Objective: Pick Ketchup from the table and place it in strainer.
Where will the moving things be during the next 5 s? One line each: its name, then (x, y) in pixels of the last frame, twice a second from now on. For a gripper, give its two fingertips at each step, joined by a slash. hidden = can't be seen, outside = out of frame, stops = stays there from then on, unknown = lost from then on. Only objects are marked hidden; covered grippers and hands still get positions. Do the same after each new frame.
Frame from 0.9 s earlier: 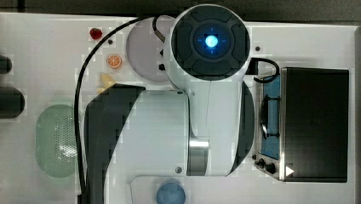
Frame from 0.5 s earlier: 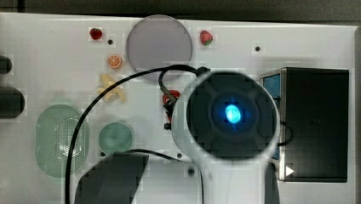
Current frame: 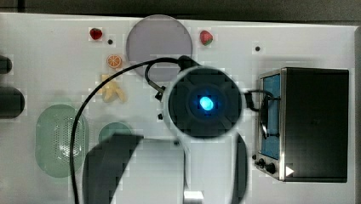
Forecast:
red ketchup bottle: hidden hidden hidden (174, 117) (173, 117) (169, 116) (166, 115) (156, 116) (110, 123) (92, 128) (74, 133)
gripper: (204, 124)/(172, 102) (195, 123)/(167, 119) (191, 112)/(166, 116) (192, 108)/(168, 113) (188, 116)/(166, 120) (187, 118)/(171, 121) (190, 115)/(172, 119) (173, 116)/(151, 120) (115, 130)/(93, 133) (75, 136)/(54, 137) (69, 142)/(49, 140)

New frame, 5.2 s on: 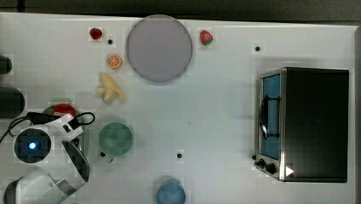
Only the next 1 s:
gripper: (70, 140)/(48, 137) (78, 142)/(51, 139) (84, 132)/(53, 125)

